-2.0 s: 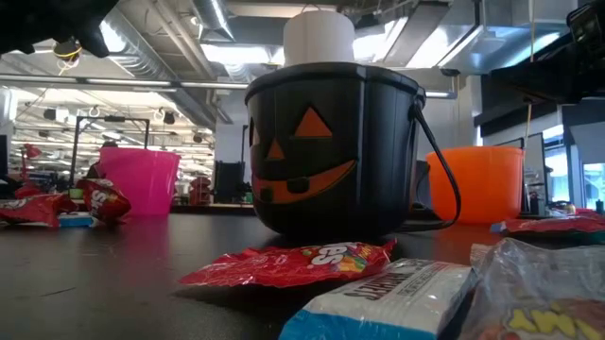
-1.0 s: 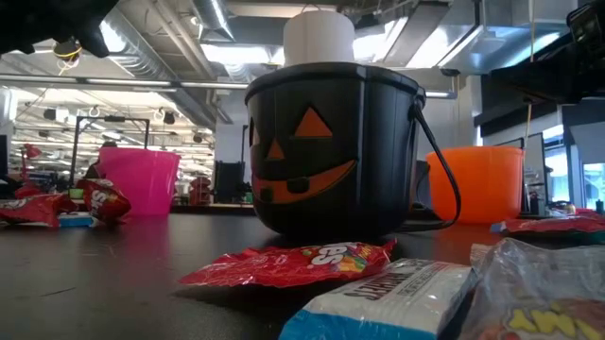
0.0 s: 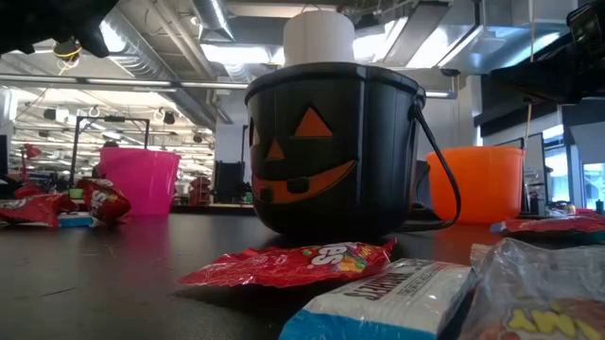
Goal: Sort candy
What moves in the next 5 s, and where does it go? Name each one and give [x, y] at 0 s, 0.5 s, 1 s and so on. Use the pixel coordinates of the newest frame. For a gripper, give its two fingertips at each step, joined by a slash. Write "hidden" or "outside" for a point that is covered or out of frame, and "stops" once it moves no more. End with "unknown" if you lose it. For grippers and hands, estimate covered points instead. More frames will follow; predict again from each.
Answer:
right gripper: [491, 72]/[493, 78] [490, 68]/[494, 79] [494, 42]/[523, 89] [498, 25]/[524, 86] [522, 10]/[526, 74] [525, 11]/[527, 73] [505, 31]/[526, 83] [528, 22]/[525, 102] [525, 18]/[531, 106] [517, 98]/[532, 135] [547, 177]/[563, 182]

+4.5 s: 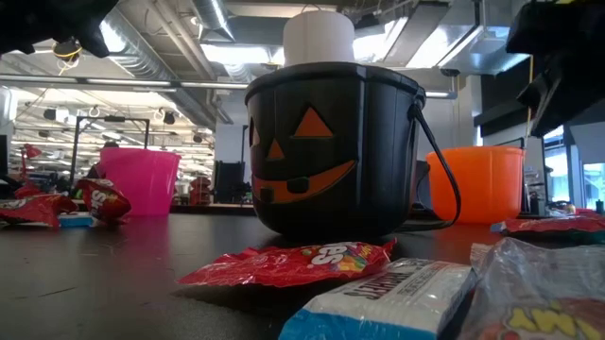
red candy packet: [554, 226] [554, 226] [553, 226] [553, 226] [534, 210] [488, 170] [469, 130] [469, 90] hidden hidden hidden
right gripper: [517, 98]/[532, 135] [547, 177]/[563, 182] [560, 201]/[575, 200] [569, 212]/[582, 211] [552, 197]/[565, 198] [497, 143]/[513, 149] [480, 103]/[492, 111] [489, 74]/[493, 79] [479, 81]/[483, 104] [469, 84]/[471, 118] [446, 80]/[456, 91]

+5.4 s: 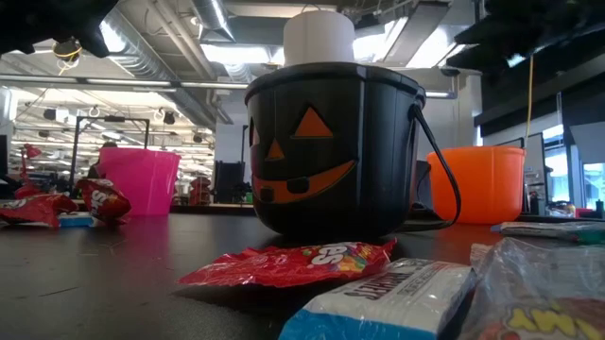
white and blue Hershey's bar: [539, 230] [539, 230] [539, 230] [539, 230] [539, 230] [539, 230] [539, 230] [536, 227] [533, 224] [521, 207] [475, 119]
right gripper: [454, 39]/[446, 62] [528, 92]/[516, 116] [582, 176]/[573, 181] [599, 220]/[591, 213] [601, 225]/[589, 217] [564, 194]/[545, 195] [552, 210]/[530, 210] [537, 216]/[521, 214] [522, 223]/[511, 219] [502, 213]/[495, 207] [462, 121]/[456, 116]

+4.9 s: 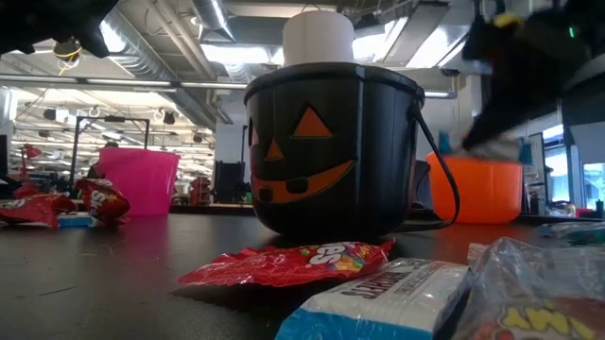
white and blue Hershey's bar: [485, 148] [437, 3] [394, 4] hidden hidden hidden hidden hidden hidden hidden hidden
left gripper: [100, 57]/[107, 53] [100, 57]/[107, 53] [100, 57]/[107, 53] [100, 57]/[107, 53] [100, 57]/[107, 53] [100, 57]/[107, 53] [100, 56]/[107, 52] [97, 38]/[105, 33] [107, 25]/[116, 21] [135, 24]/[143, 22] [168, 57]/[176, 54]
right gripper: [468, 150]/[462, 144] [437, 4]/[431, 1] [397, 4]/[391, 1] [408, 29]/[348, 19] [380, 21]/[355, 25] outside outside outside outside outside outside

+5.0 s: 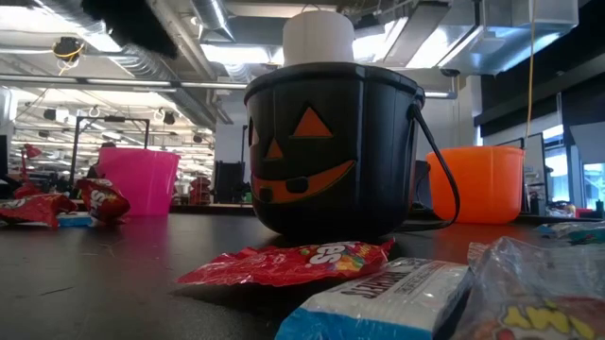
red Skittles packet: [104, 200] [104, 200] [104, 200] [104, 200] [107, 202] [108, 205] [119, 195] [155, 147] hidden hidden hidden
left gripper: [168, 57]/[176, 54] [138, 105]/[152, 102] [108, 153]/[129, 149] [106, 196]/[124, 179] [102, 218]/[117, 201] [105, 217]/[117, 206] [116, 204]/[125, 198] [150, 156]/[160, 151] outside outside outside
right gripper: outside outside [475, 5]/[521, 47] [475, 6]/[521, 48] [475, 7]/[521, 49] [475, 9]/[521, 50] [474, 12]/[521, 52] [474, 13]/[519, 52] [489, 2]/[515, 35] outside outside

